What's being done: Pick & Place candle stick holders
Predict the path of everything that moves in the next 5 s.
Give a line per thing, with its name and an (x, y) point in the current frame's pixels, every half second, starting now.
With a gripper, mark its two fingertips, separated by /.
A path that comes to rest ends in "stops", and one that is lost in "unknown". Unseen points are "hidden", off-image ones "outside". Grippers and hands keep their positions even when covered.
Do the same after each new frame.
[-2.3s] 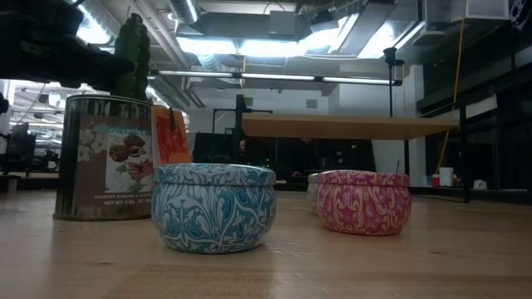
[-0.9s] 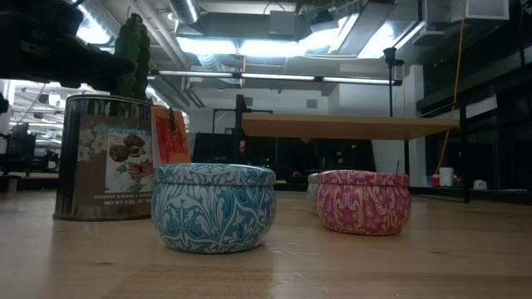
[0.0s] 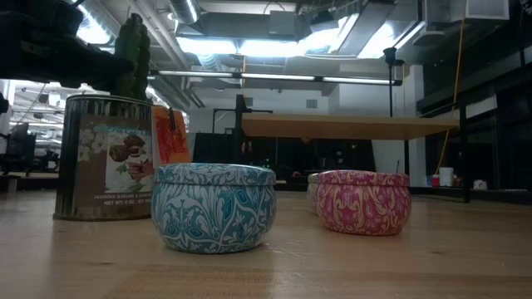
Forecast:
black candlestick holder: hidden hidden hidden hidden hidden hidden (397, 50) (384, 46) (395, 47) (406, 49) (415, 52)
robot's right gripper: outside outside outside outside outside outside outside outside outside outside (406, 8)/(414, 12)

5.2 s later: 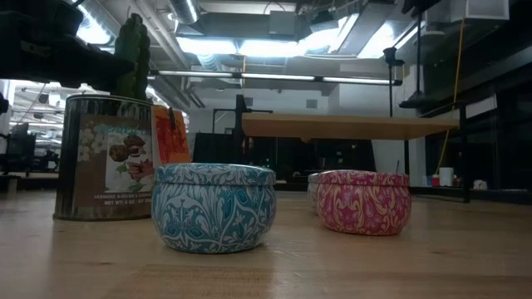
black candlestick holder: (418, 54) (415, 65) stops
robot's right gripper: (407, 14)/(415, 17) (399, 32)/(407, 35) (397, 32)/(407, 34) (389, 28)/(406, 34) outside/(414, 7) (431, 8)/(446, 21) (435, 47)/(449, 56) (434, 62)/(446, 70) (424, 71)/(437, 74) (428, 59)/(441, 60) (414, 49)/(432, 50)

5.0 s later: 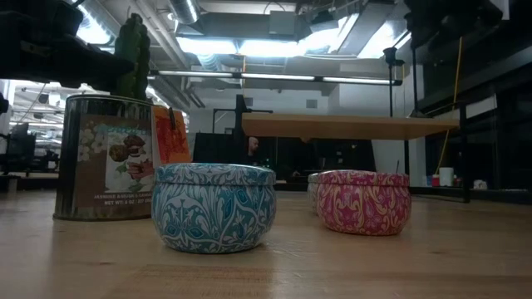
black candlestick holder: (416, 66) (416, 67) (416, 69) (412, 71) (405, 73) (401, 73) (400, 74) (403, 73) (404, 72) stops
robot's right gripper: (414, 49)/(432, 50) (404, 47)/(419, 48) (407, 55)/(413, 55) (399, 55)/(400, 55) (394, 55)/(395, 55) (391, 60)/(392, 60) (390, 62)/(391, 62) (394, 61)/(396, 61) (396, 61)/(397, 61) stops

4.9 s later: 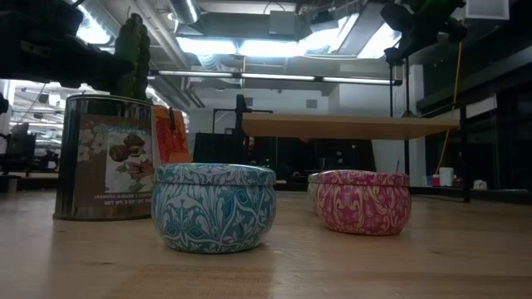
robot's right gripper: (398, 61)/(400, 61) (403, 54)/(404, 54) (399, 63)/(400, 63) (396, 65)/(401, 65) (390, 68)/(409, 73) (402, 76)/(422, 78) (418, 73)/(435, 80) (431, 68)/(439, 73) (440, 60)/(440, 61) (446, 74)/(447, 74) (431, 87)/(431, 87)

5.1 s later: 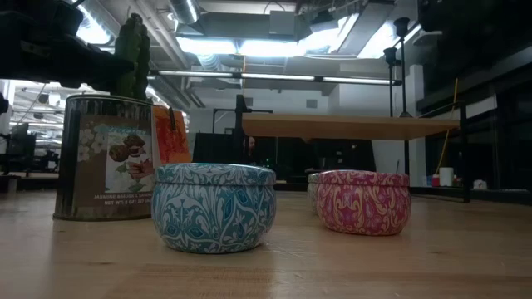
robot's right gripper: (429, 94)/(430, 94) (410, 103)/(411, 104) (410, 105)/(410, 105) (408, 108)/(409, 108) (412, 121)/(413, 121) (411, 123)/(412, 123) (406, 117)/(407, 117) (393, 87)/(393, 87) (374, 52)/(375, 53) (372, 39)/(373, 39) (369, 42)/(369, 43)

